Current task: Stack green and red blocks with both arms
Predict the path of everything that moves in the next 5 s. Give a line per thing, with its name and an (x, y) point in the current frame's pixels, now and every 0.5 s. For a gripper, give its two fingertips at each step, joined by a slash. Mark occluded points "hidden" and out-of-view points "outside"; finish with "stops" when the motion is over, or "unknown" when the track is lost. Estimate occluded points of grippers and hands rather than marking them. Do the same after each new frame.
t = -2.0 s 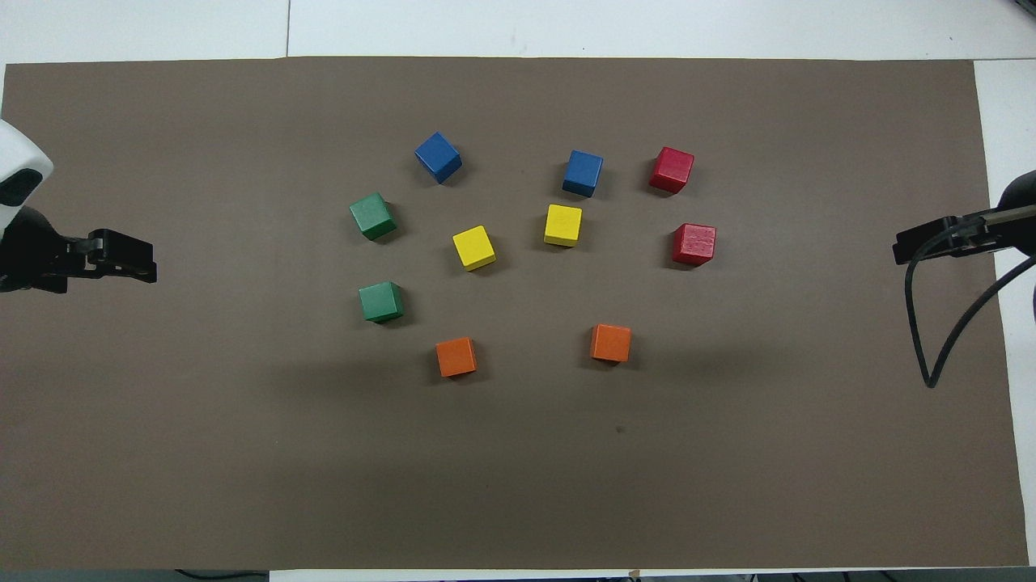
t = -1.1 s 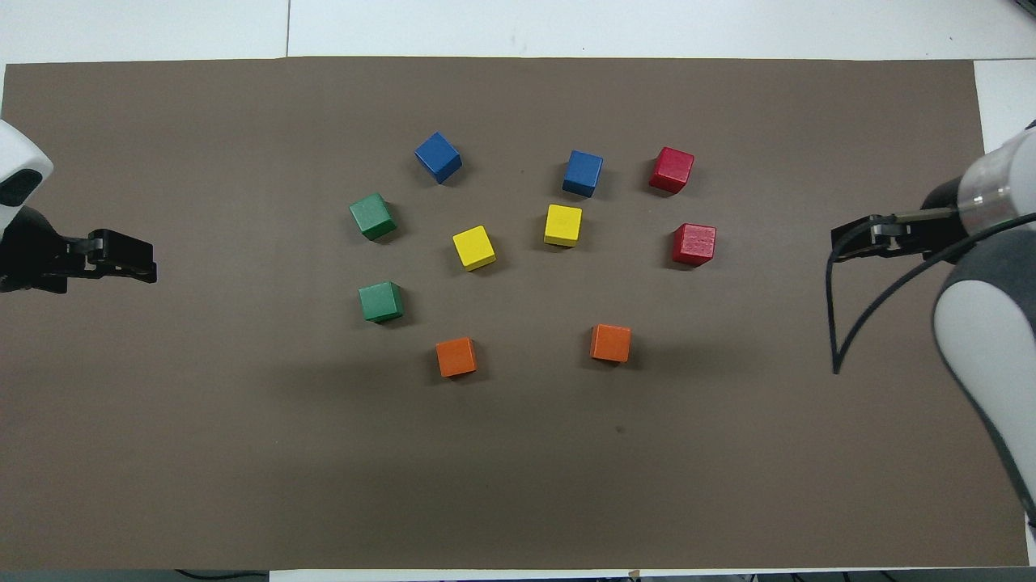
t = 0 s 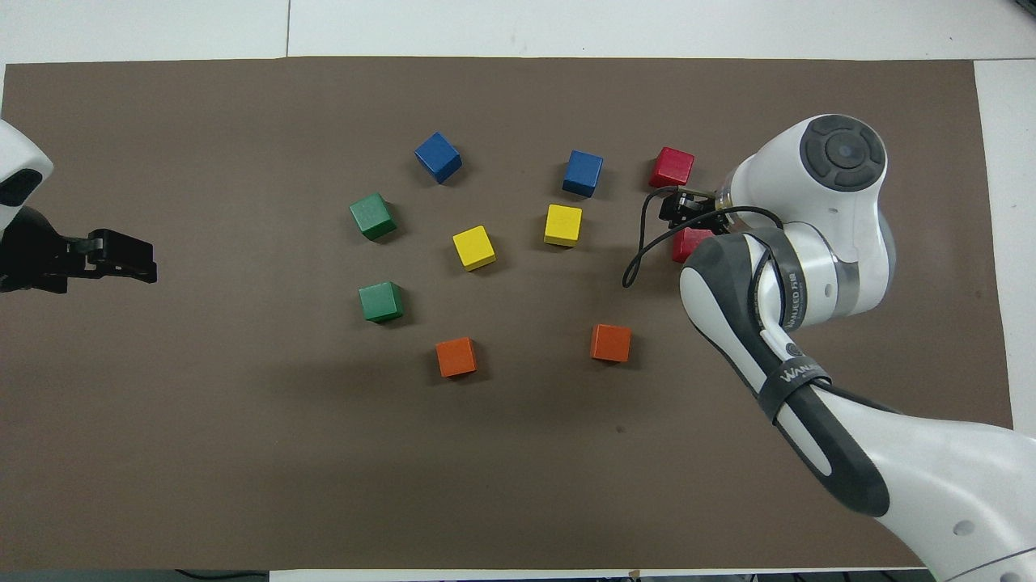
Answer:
red block: (693, 244) (693, 244) (693, 244) (712, 243) (840, 256) (848, 262) stops
green block: (380, 302) (380, 302) (380, 302) (380, 302) (380, 302) (380, 302) (284, 268) (217, 260) (207, 256) stops
robot's left gripper: (147, 271)/(62, 282) (147, 271)/(62, 282) (155, 263)/(69, 278) (353, 276)/(283, 286) (395, 286)/(337, 298) (408, 295)/(364, 307) (316, 268)/(282, 273) (217, 260)/(184, 259) (226, 251)/(185, 249) (361, 167)/(304, 189) (385, 185)/(335, 210)
robot's right gripper: (734, 240)/(676, 222) (720, 242)/(664, 228) (711, 245)/(671, 235) (727, 242)/(695, 237) (864, 248)/(830, 249) (862, 257)/(829, 259) (892, 221)/(827, 222) (791, 173)/(727, 162) (717, 160)/(662, 143) (704, 159)/(650, 143) (689, 171)/(656, 161)

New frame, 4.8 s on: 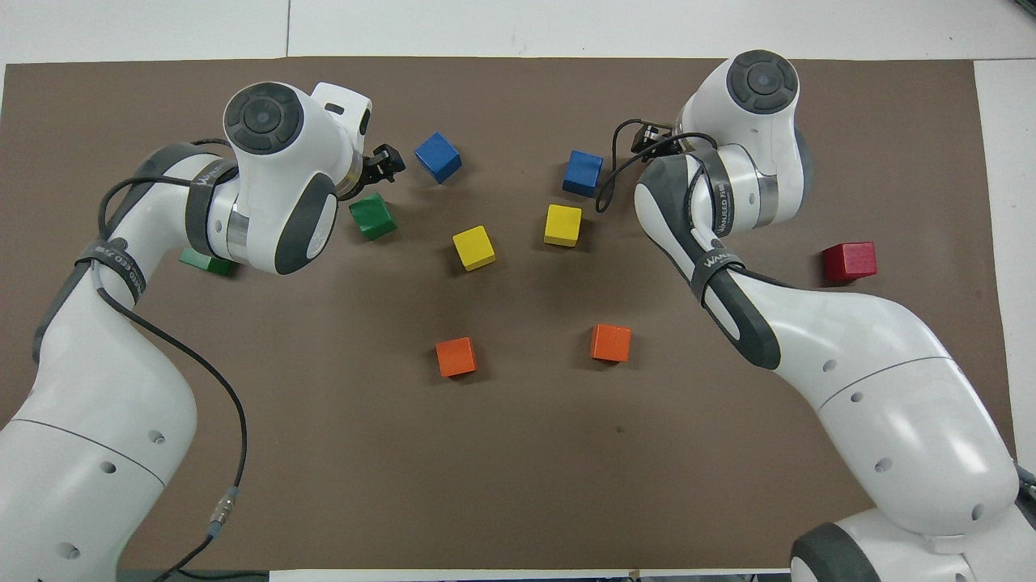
red block: hidden hidden (785, 194) (862, 253) stops
green block: (372, 217) (372, 217) (314, 222) (167, 231) (174, 238) (181, 243) stops
robot's left gripper: (386, 175)/(335, 200) (392, 193)/(347, 220) (329, 209)/(296, 216) (186, 223)/(150, 217) (206, 239)/(173, 229) (205, 240)/(174, 231) (205, 241)/(174, 231) (205, 241)/(174, 231) (211, 245)/(176, 233) (210, 246)/(155, 228) (125, 234)/(49, 221)
robot's right gripper: (696, 171)/(648, 157) (694, 172)/(663, 163) (801, 185)/(765, 185) (882, 240)/(847, 242) (877, 243)/(842, 245) (882, 244)/(840, 245) (896, 238)/(835, 240) (952, 220)/(878, 227) (992, 269)/(909, 279) (973, 266)/(893, 277) (980, 257)/(898, 268)

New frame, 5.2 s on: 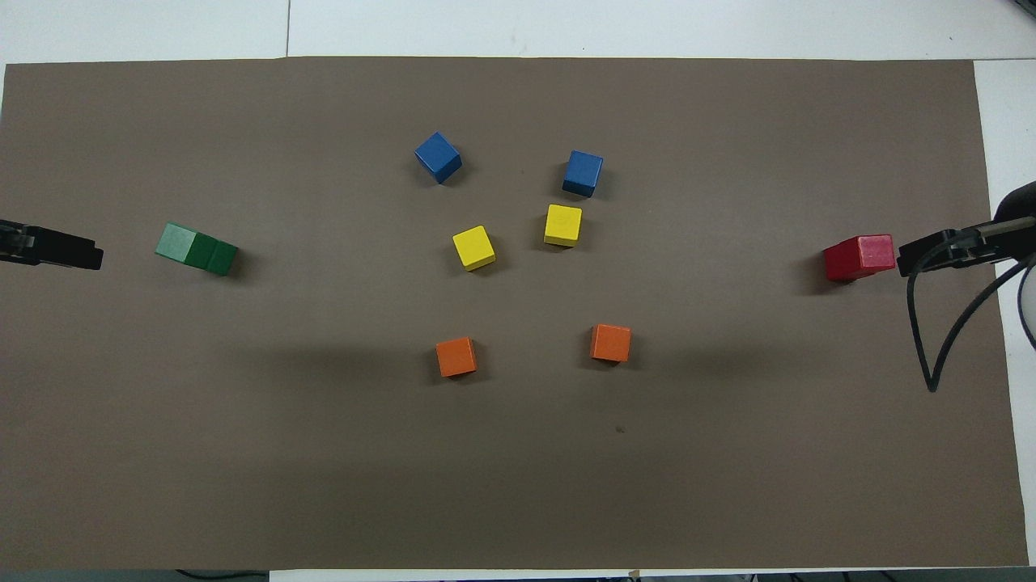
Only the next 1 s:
robot's left gripper: (91, 257)/(6, 247) (97, 261)/(12, 254) (118, 257)/(33, 249)

